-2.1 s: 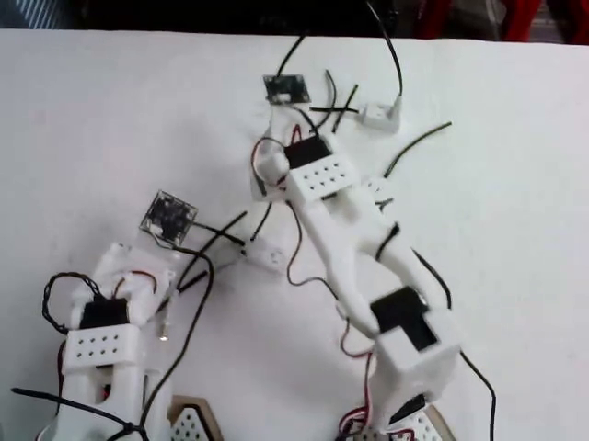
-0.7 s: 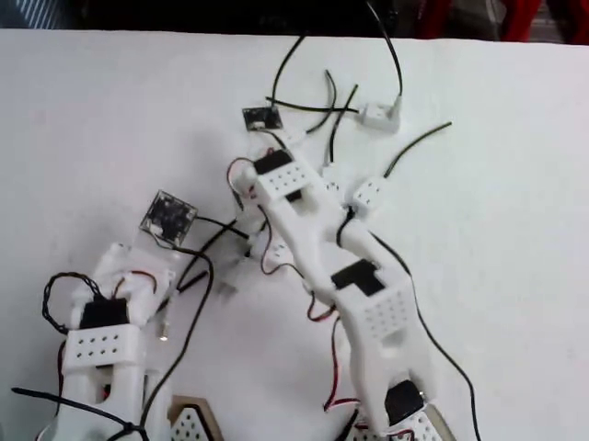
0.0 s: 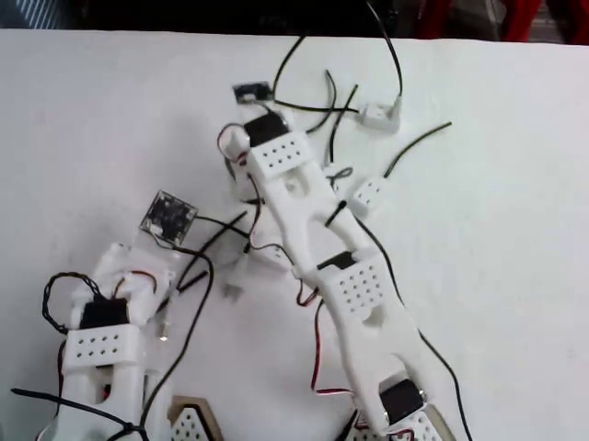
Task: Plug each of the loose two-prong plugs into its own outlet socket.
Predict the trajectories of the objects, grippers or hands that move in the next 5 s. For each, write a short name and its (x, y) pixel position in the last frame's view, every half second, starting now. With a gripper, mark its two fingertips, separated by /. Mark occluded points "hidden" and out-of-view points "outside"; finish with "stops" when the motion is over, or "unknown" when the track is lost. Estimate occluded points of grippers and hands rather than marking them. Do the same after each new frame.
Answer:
white two-prong plug with black cord: (254, 206) (244, 198) (261, 165) (329, 217) (328, 223) (329, 223) (329, 222) (328, 222) (336, 239) (350, 269) (361, 290)
white outlet socket with black cord: (269, 251) (271, 233) stops
right gripper: (252, 202)/(261, 200) (248, 158)/(257, 156) (272, 133)/(282, 131) (352, 180)/(360, 177) (358, 205)/(366, 203) (349, 211)/(358, 212) (344, 211)/(353, 214) (339, 214)/(349, 218) (340, 232)/(351, 237) (346, 260)/(357, 267) (353, 284)/(367, 292)

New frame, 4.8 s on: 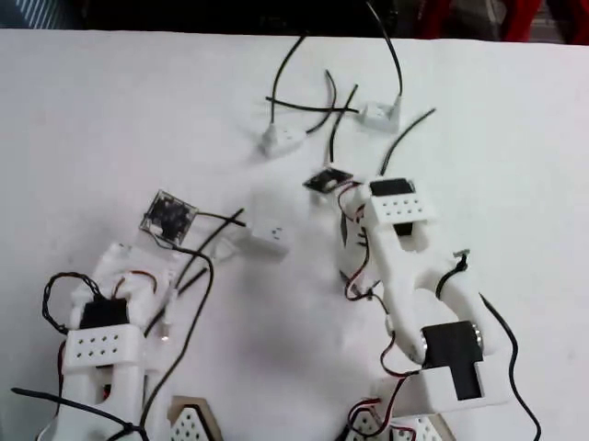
white two-prong plug with black cord: (357, 286) (366, 296) (366, 296) (368, 296) (369, 297) (369, 297) (349, 281) (323, 261) (298, 241) (294, 246) (308, 245)
left gripper: (143, 296)/(133, 292) (143, 296)/(133, 292) (143, 296)/(133, 292) (143, 296)/(133, 292) (143, 296)/(133, 292) (143, 296)/(133, 292) (156, 269)/(138, 265) (173, 235)/(144, 231) (190, 201)/(151, 197) (256, 222)/(222, 203) (295, 237)/(264, 209)
right gripper: (350, 277)/(362, 286) (359, 294)/(375, 300) (359, 296)/(378, 296) (360, 294)/(379, 290) (361, 295)/(378, 290) (362, 295)/(377, 290) (342, 280)/(356, 275) (316, 262)/(330, 256) (290, 244)/(304, 237) (284, 247)/(301, 241) (295, 244)/(312, 239)

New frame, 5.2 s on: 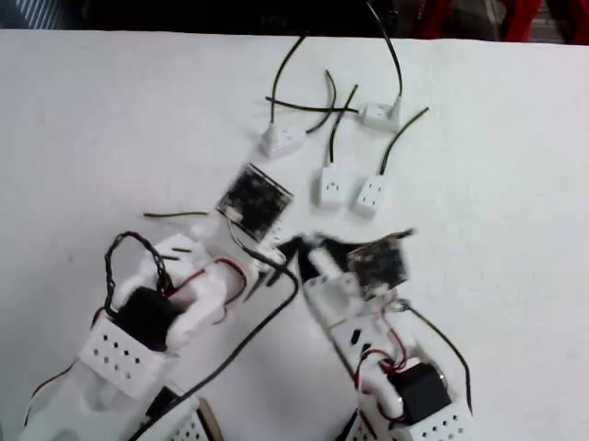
white two-prong plug with black cord: (317, 242) (438, 190) (441, 190) (444, 190) (446, 189) (446, 189) (446, 190) (443, 192) stops
white outlet socket with black cord: (331, 184) (331, 184) (331, 184) (331, 184) (331, 185) (329, 192) (306, 221) (286, 256) (270, 277) (269, 280) (281, 273)
left gripper: (300, 238)/(269, 209) (283, 198)/(252, 178) (305, 196)/(275, 178) (326, 195)/(299, 178) (342, 194)/(317, 179) (334, 201)/(316, 183) (310, 233)/(294, 213) (286, 269)/(271, 249) (271, 291)/(257, 270) (271, 294)/(257, 273) (280, 288)/(267, 266)
right gripper: (302, 241)/(319, 236) (426, 179)/(442, 185) (430, 179)/(446, 185) (434, 179)/(450, 185) (437, 179)/(453, 185) (437, 179)/(453, 185) (437, 180)/(452, 185) (434, 180)/(449, 186) stops

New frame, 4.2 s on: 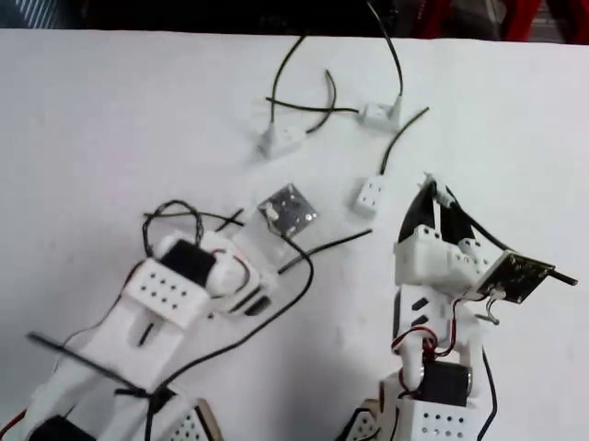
white two-prong plug with black cord: (441, 193) (441, 193) (441, 193) (441, 193) (441, 193) (441, 193) (439, 193) (438, 193) (420, 199) (377, 214) (334, 229)
white outlet socket with black cord: (261, 284) (274, 277) (286, 270) (298, 264) (287, 270) (275, 277) (278, 277) (282, 278) (283, 279) (282, 282) (281, 284)
left gripper: (265, 298)/(251, 277) (274, 292)/(261, 270) (283, 285)/(271, 263) (293, 279)/(281, 256) (278, 277)/(262, 252) (263, 275)/(244, 248) (278, 276)/(258, 249) (293, 277)/(271, 251) (281, 277)/(259, 255) (230, 276)/(207, 263) (178, 276)/(156, 270)
right gripper: (432, 180)/(446, 186) (432, 180)/(446, 186) (432, 180)/(446, 186) (432, 180)/(446, 186) (432, 180)/(446, 186) (432, 180)/(446, 186) (430, 180)/(445, 186) (428, 181)/(443, 186) (409, 188)/(424, 191) (365, 206)/(380, 206) (321, 223)/(336, 220)

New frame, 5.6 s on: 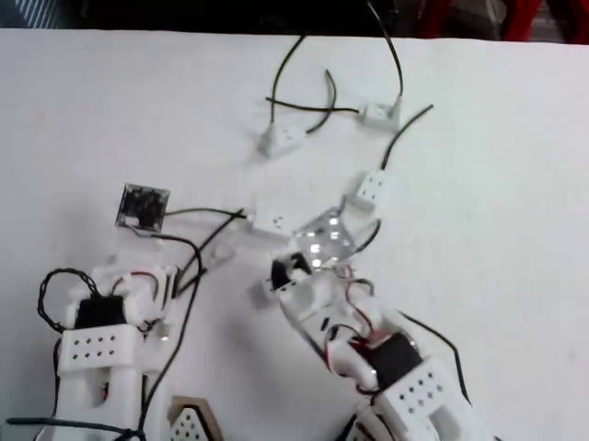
white two-prong plug with black cord: (286, 260) (275, 283) (277, 281) (278, 281) (280, 288) (283, 292) (281, 292) (267, 249) (245, 189) (230, 177) (214, 165)
white outlet socket with black cord: (281, 285) (289, 283) (294, 281) (298, 280) (301, 283) (303, 285) (303, 286) (291, 244) (271, 186) (256, 177) (241, 168)
right gripper: (277, 263)/(294, 255) (265, 285)/(281, 274) (269, 282)/(284, 272) (272, 281)/(286, 272) (275, 291)/(290, 282) (278, 296)/(292, 286) (277, 297)/(291, 287) (261, 254)/(276, 244) (239, 201)/(255, 190) (230, 220)/(248, 205) (221, 240)/(241, 220)

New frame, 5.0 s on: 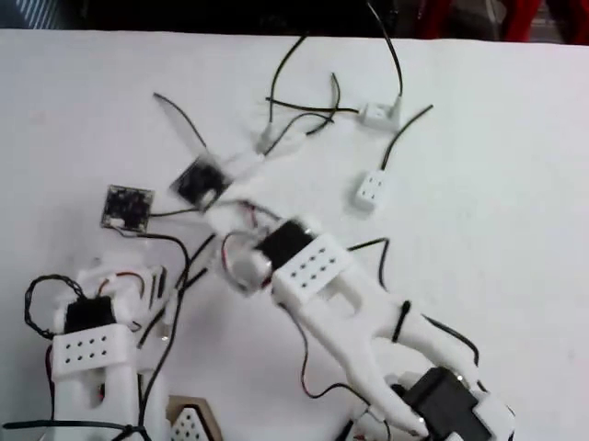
white two-prong plug with black cord: (222, 255) (222, 255) (219, 259) (214, 263) (212, 264) (212, 264) (212, 264) (255, 269) (326, 273) (367, 265) (371, 265)
right gripper: (221, 240)/(241, 220) (208, 267)/(227, 245) (204, 276)/(221, 255) (218, 271)/(233, 253) (221, 269)/(235, 252) (208, 273)/(223, 254) (203, 272)/(215, 257) (248, 274)/(258, 262) (319, 276)/(329, 266) (361, 270)/(373, 260) (365, 270)/(377, 260)

